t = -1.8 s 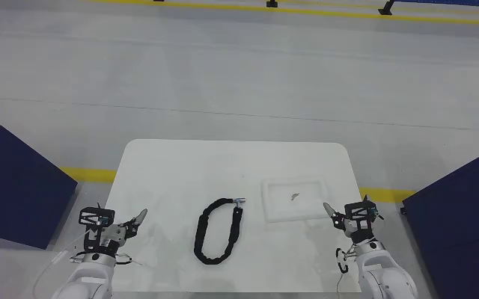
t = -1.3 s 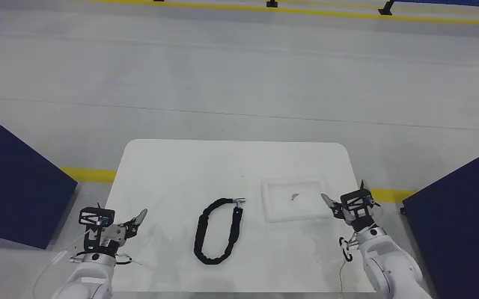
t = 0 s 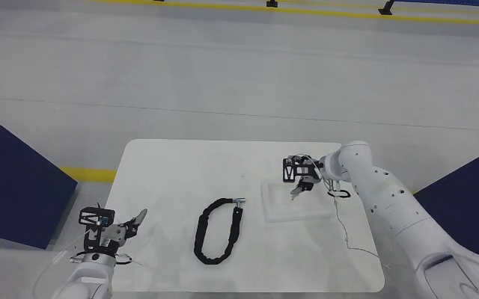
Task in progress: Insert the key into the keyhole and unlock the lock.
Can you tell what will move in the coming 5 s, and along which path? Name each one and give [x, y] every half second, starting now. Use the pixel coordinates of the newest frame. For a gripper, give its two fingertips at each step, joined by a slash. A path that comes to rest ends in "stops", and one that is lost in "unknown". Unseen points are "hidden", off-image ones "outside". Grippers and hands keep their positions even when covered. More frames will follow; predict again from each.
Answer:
right gripper: [290, 193]/[289, 165] [295, 198]/[291, 175] [297, 202]/[293, 184] [297, 203]/[294, 189] [297, 202]/[295, 192] [297, 197]/[296, 192] [297, 194]/[297, 191] [297, 194]/[297, 190] [299, 193]/[299, 190] [301, 195]/[301, 191] [304, 197]/[305, 195]

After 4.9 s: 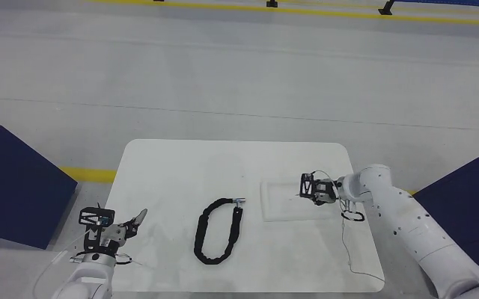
small silver key: [300, 195] [310, 200] [320, 204] [325, 210] [327, 213] [332, 212] stops
left gripper: [98, 203]/[147, 209] [98, 203]/[147, 209] [98, 203]/[147, 209] [98, 203]/[147, 209] [98, 203]/[147, 209] [103, 197]/[150, 206] [129, 189]/[169, 204] [173, 189]/[202, 208] [201, 191]/[221, 211] [204, 194]/[221, 212] [207, 197]/[220, 212]
right gripper: [302, 197]/[302, 194] [313, 201]/[314, 200] [324, 205]/[325, 206] [329, 210]/[331, 212] [331, 213]/[333, 216] [336, 212]/[338, 215] stops

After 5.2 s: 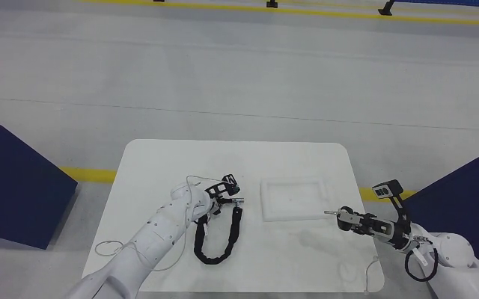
black sleeved chain lock: [219, 230] [219, 228] [216, 229] [217, 223] [221, 216] [222, 212] [221, 212] [220, 212] [219, 212] [214, 209] [211, 206]
left gripper: [208, 199]/[220, 212] [210, 201]/[219, 211] [210, 203]/[215, 210] [219, 198]/[223, 198] [226, 196]/[229, 192] [229, 195]/[228, 190] [226, 194]/[223, 188] [220, 194]/[216, 188] [214, 194]/[209, 188] [204, 193]/[197, 188] [196, 193]/[189, 189]

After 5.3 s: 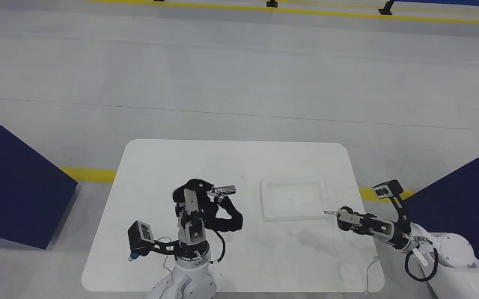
small silver key: [332, 212] [332, 212] [332, 212] [332, 212] [332, 212] [332, 212] [332, 212] [325, 209] [322, 207] stops
black sleeved chain lock: [210, 206] [213, 208] [214, 207] [218, 208] [228, 211] [232, 212] [229, 209] [237, 217] [243, 209] stops
left gripper: [193, 195]/[188, 189] [193, 194]/[190, 188] [197, 193]/[194, 187] [203, 192]/[199, 186] [213, 191]/[208, 187] [218, 190]/[212, 186] [218, 188]/[210, 185] [224, 197]/[222, 193] [230, 192]/[229, 186] [229, 190]/[227, 185] [225, 190]/[220, 185]
right gripper: [336, 212]/[338, 215] [336, 212]/[338, 215] [336, 212]/[338, 215] [336, 212]/[338, 215] [336, 212]/[338, 215] [336, 212]/[338, 215] [336, 212]/[338, 215] [329, 209]/[331, 212] [327, 207]/[328, 210] stops

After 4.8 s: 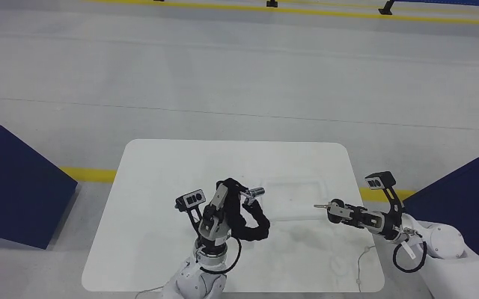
small silver key: [322, 206] [322, 206] [322, 206] [322, 206] [322, 206] [320, 206] [312, 206] [301, 205] [278, 201] [267, 199] [261, 199]
black sleeved chain lock: [244, 210] [239, 211] [236, 214] [239, 219] [242, 221] [243, 223] [244, 225] stops
left gripper: [228, 189]/[223, 185] [220, 190]/[215, 186] [216, 192]/[209, 188] [220, 196]/[213, 194] [223, 198]/[216, 197] [224, 199]/[217, 198] [225, 202]/[218, 201] stops
right gripper: [326, 206]/[328, 209] [326, 206]/[328, 209] [326, 206]/[328, 209] [326, 206]/[328, 209] [326, 206]/[328, 209] [325, 206]/[326, 209] [317, 206]/[319, 209] [306, 204]/[308, 208] [283, 199]/[284, 203] [272, 197]/[273, 201] [265, 197]/[267, 200]

